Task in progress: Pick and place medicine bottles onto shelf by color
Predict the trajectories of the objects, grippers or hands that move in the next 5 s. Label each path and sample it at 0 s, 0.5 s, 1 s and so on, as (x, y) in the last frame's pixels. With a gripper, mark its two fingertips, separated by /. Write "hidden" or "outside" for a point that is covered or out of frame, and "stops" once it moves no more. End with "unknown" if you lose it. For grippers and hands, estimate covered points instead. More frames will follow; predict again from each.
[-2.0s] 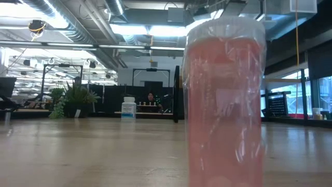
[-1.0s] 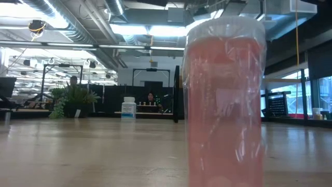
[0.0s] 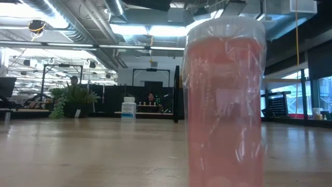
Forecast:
robot's right gripper: outside outside outside outside outside outside outside outside outside outside outside/(328, 29)

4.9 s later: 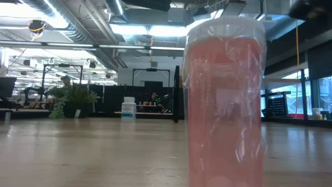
robot's left gripper: (169, 9)/(170, 4) (169, 8)/(171, 3) (169, 8)/(171, 3) (164, 14)/(172, 15) (165, 23)/(173, 25) stops
robot's right gripper: outside outside/(264, 5) (233, 2)/(230, 9) (226, 24)/(224, 29) (216, 46)/(217, 48) (211, 57)/(212, 59) (210, 62)/(211, 64) (210, 63)/(211, 65) (210, 63)/(211, 65) (212, 61)/(213, 62) (214, 44)/(215, 47)

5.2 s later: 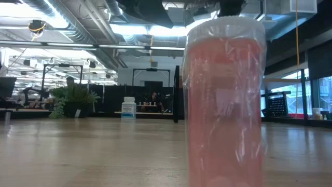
robot's left gripper: (165, 24)/(173, 26) (159, 4)/(167, 2) outside outside outside outside outside outside outside outside outside
robot's right gripper: (216, 29)/(215, 33) outside outside outside outside outside/(246, 7) outside outside outside outside outside

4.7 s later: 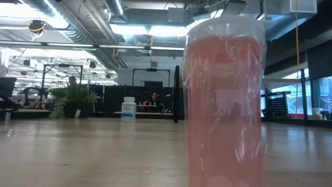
robot's left gripper: outside outside outside (107, 2)/outside (115, 8)/outside (127, 18)/outside (139, 27)/(138, 13) (145, 33)/(147, 21) (148, 36)/(151, 25) stops
robot's right gripper: outside outside outside outside outside outside outside/(178, 10) outside/(183, 37) outside/(183, 53) (272, 32)/(187, 85) (238, 38)/(187, 78)

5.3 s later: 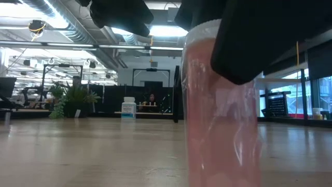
pink medicine bottle with white cap: (222, 109) (237, 93) (242, 57) (245, 17) (237, 2) (247, 6) (253, 20) (257, 37) (258, 46) (258, 50) (258, 56)
robot's left gripper: (149, 34)/(152, 23) (149, 35)/(152, 23) (149, 35)/(152, 23) (151, 34)/(154, 24) (159, 2)/outside outside outside outside (158, 8)/(160, 1) (155, 15)/(156, 9) (155, 16)/(156, 10)
robot's right gripper: (233, 44)/(194, 74) (239, 44)/(202, 68) outside outside outside outside (250, 11)/(251, 13) (255, 31)/(254, 33) (256, 39)/(257, 40) (260, 40)/(262, 42) (257, 42)/(260, 44)

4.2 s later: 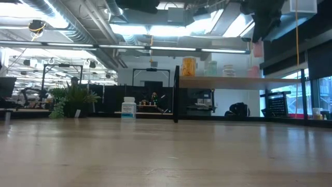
pink medicine bottle with white cap: (258, 47) (258, 52) (259, 58) (259, 63) (260, 69) stops
robot's left gripper: (157, 12)/(158, 5) (154, 15)/(155, 9) (155, 16)/(156, 10) (155, 16)/(156, 10) (154, 16)/(156, 9) (155, 16)/(156, 10) (155, 16)/(156, 10) (155, 16)/(156, 10) (155, 17)/(156, 11) (150, 33)/(153, 29) (147, 39)/(151, 36)
robot's right gripper: (254, 39)/(256, 41) (263, 45)/(266, 47) (256, 47)/(260, 49) (256, 56)/(262, 57) (257, 63)/(262, 63) (256, 63)/(262, 63) (255, 63)/(262, 63) (252, 58)/(260, 58) (251, 43)/(257, 46) (241, 2)/(240, 13) outside

